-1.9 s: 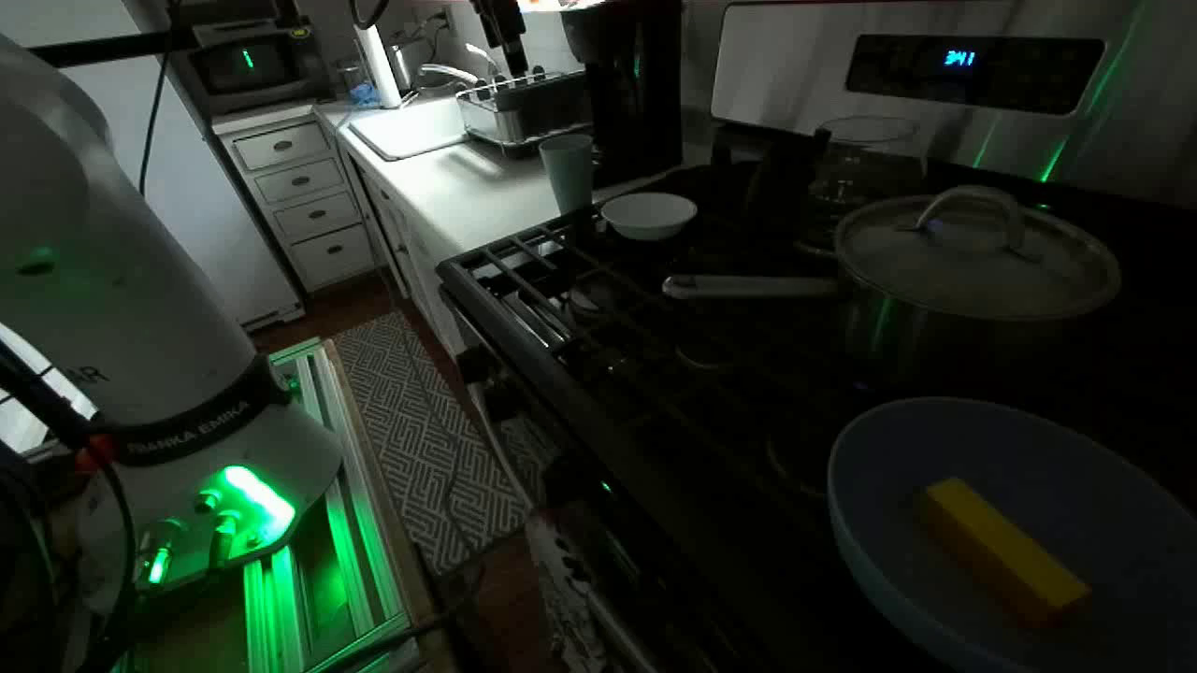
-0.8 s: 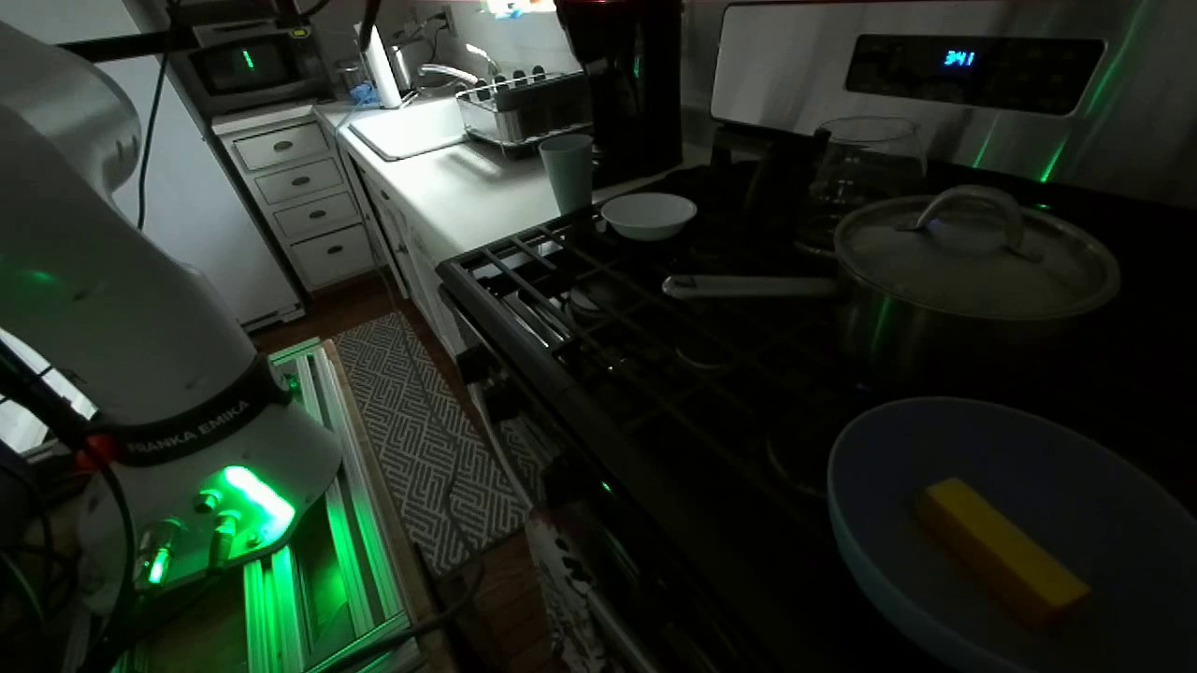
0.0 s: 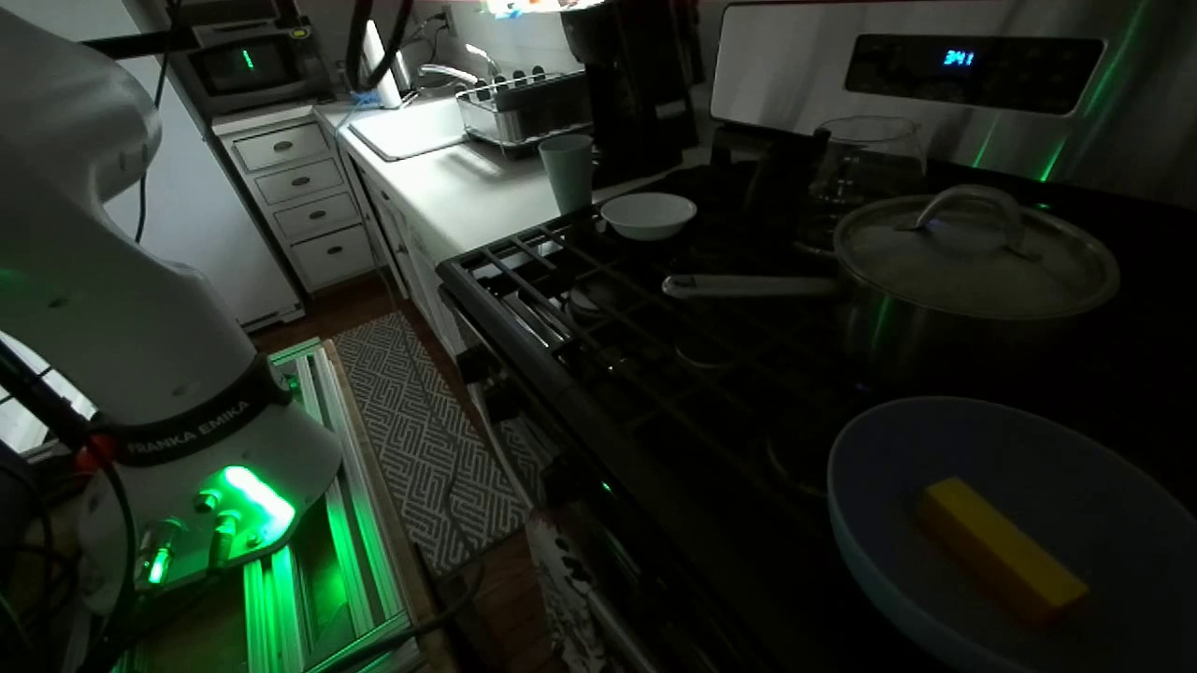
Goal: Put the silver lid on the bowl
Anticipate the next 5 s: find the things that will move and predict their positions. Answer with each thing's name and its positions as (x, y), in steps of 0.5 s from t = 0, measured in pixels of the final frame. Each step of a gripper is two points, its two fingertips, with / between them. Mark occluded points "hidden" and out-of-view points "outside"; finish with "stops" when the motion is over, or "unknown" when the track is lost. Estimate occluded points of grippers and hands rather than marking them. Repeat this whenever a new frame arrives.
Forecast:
silver pot lid: (976, 252) (976, 252) (976, 252) (976, 252) (976, 252) (976, 252) (976, 252) (975, 254) (979, 252) (1011, 223) (1031, 188)
gripper: (686, 150)/(696, 91) (861, 173)/(902, 95) (889, 173)/(934, 95) (925, 186)/(969, 121) (943, 230)/(984, 176) (972, 215)/(1010, 163) (948, 203)/(983, 160) (932, 232)/(962, 199) (938, 228)/(949, 218) (949, 218)/(956, 212) (984, 154)/(991, 147)

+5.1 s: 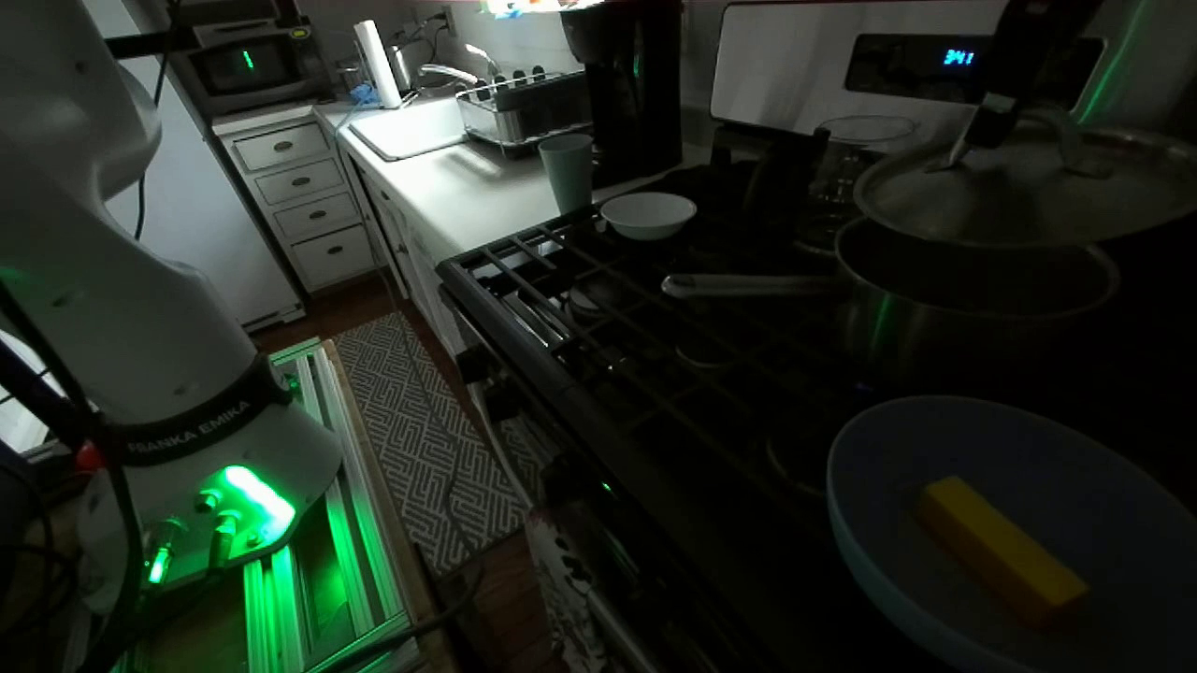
silver pot lid: (1029, 181) (966, 213) (913, 266) (888, 340) (904, 412) (924, 436) (945, 446) (990, 493) (1023, 527) (1035, 541) (1038, 544)
gripper: (979, 150)/(986, 142) (884, 190)/(893, 182) (839, 259)/(847, 248) (829, 280)/(836, 267) (830, 382)/(830, 367) (860, 397)/(853, 380) (897, 382)/(881, 365) (899, 420)/(880, 400) (996, 474)/(975, 453) (1016, 500)/(980, 465) (1061, 506)/(952, 410)

